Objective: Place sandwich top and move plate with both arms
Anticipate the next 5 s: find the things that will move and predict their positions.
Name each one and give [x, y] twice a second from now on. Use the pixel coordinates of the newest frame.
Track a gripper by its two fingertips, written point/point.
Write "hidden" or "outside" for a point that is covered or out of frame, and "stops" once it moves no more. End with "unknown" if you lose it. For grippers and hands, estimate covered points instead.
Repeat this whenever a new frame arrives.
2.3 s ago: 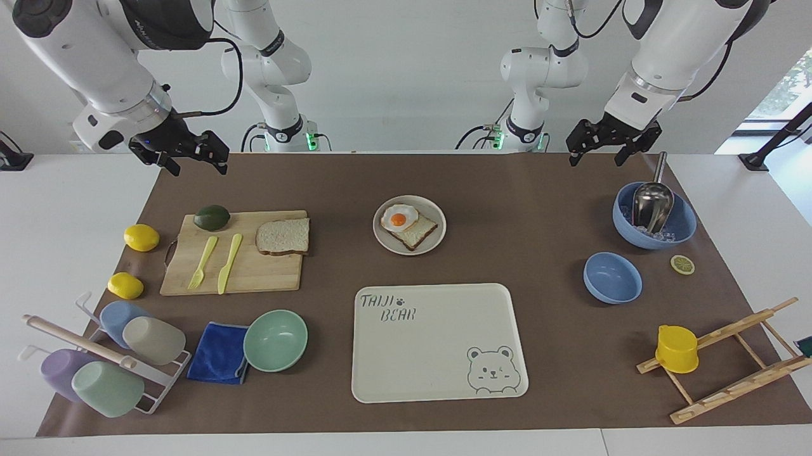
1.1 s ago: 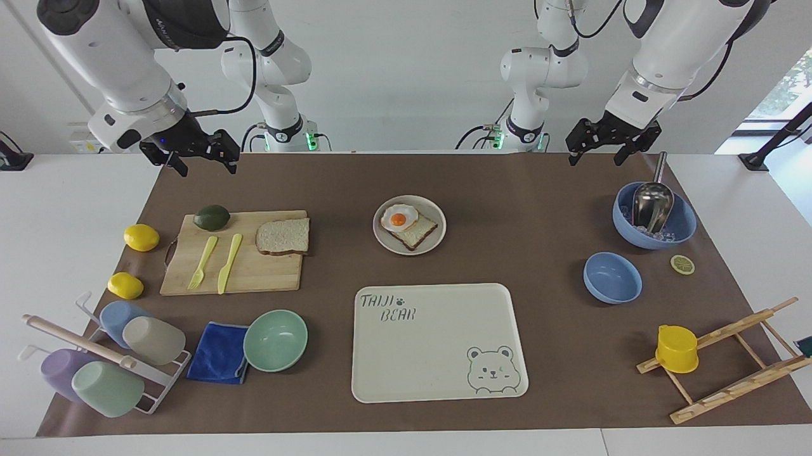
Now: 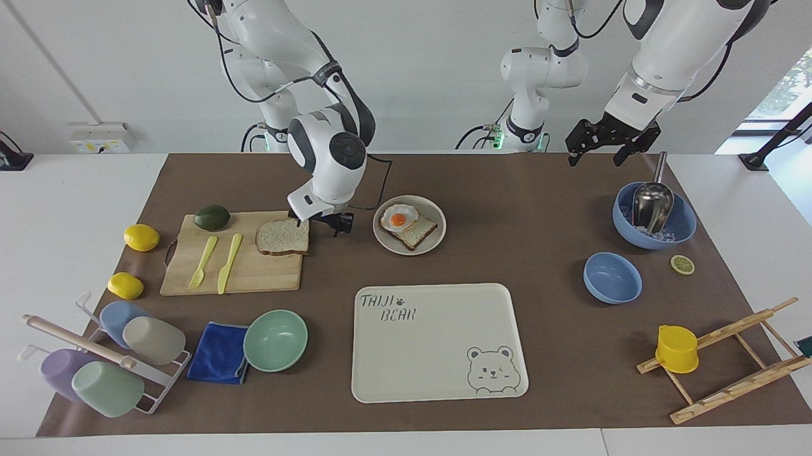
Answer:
plain bread slice: [283, 236] [283, 236] [283, 236] [281, 237] [280, 236] [327, 219] [378, 201] [394, 219] [394, 222] [396, 222] [401, 223]
robot's right gripper: [300, 225]/[333, 234] [296, 231]/[328, 238] [288, 233]/[316, 240] [295, 236]/[305, 239] [294, 229]/[297, 230] [331, 196]/[335, 197] [392, 191]/[396, 192] [408, 209]/[411, 209] [409, 215]/[412, 216] [414, 218]/[417, 219] [407, 214]/[432, 220]

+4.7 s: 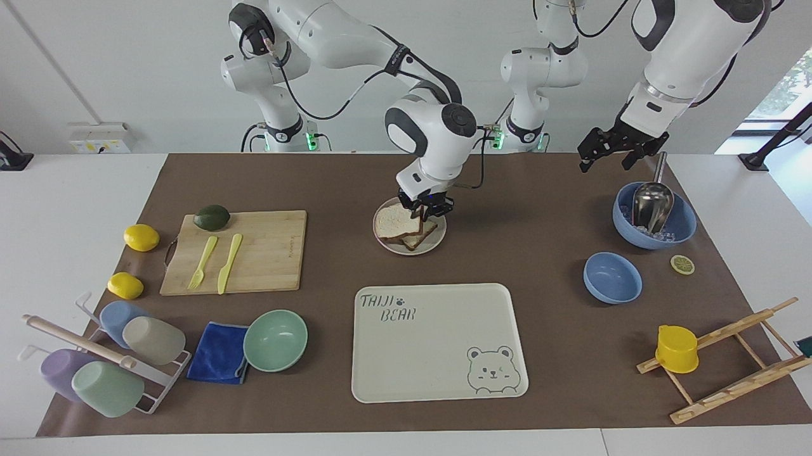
plain bread slice: [397, 222] [405, 224] [406, 224] [406, 224] [406, 224] [406, 224] [406, 224] [406, 225] [408, 229] [412, 234] [423, 243]
round white plate: [410, 225] [410, 225] [410, 225] [410, 225] [410, 225] [410, 225] [410, 225] [410, 226] [411, 227] [415, 231] [424, 239]
bread slice with fried egg: [409, 227] [409, 227] [409, 227] [409, 227] [409, 227] [409, 227] [409, 227] [409, 227] [410, 231] [412, 234] [422, 243]
robot's left gripper: [586, 168]/[625, 166] [585, 172]/[624, 169] [559, 179]/[595, 179] [503, 193]/[536, 197] [453, 213]/[484, 219] [438, 229]/[468, 233] [435, 228]/[461, 232] [438, 230]/[453, 233] [444, 231]/[445, 231] [446, 231]/[447, 231] [463, 235]/[465, 235]
robot's right gripper: [413, 216]/[423, 219] [404, 212]/[437, 220] [371, 215]/[408, 223] [294, 202]/[335, 211] [216, 159]/[261, 163] [193, 145]/[237, 146] [176, 141]/[220, 140] [173, 149]/[216, 148] [169, 149]/[213, 148] [170, 149]/[213, 148] [160, 157]/[205, 157]

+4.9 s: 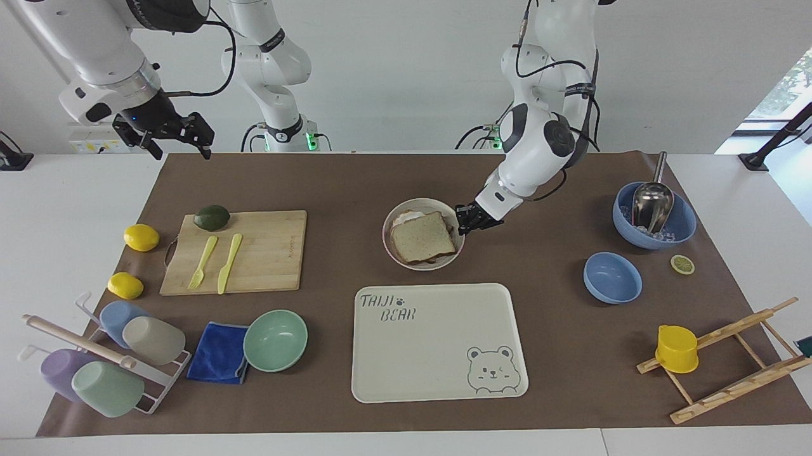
plain bread slice: [422, 238] [426, 269] [427, 311] [433, 331] [437, 337] stops
round white plate: [424, 234] [426, 263] [427, 304] [432, 324] [434, 331] stops
bread slice with fried egg: [421, 238] [423, 268] [425, 309] [429, 329] [433, 335] stops
robot's left gripper: [461, 233]/[462, 233] [469, 256]/[471, 256] [466, 298]/[467, 298] [471, 315]/[472, 314] [473, 320]/[474, 320] [466, 320]/[485, 317] [478, 309]/[508, 304] [523, 278]/[558, 273] [557, 229]/[596, 224] [585, 163]/[625, 161] [578, 169]/[619, 170]

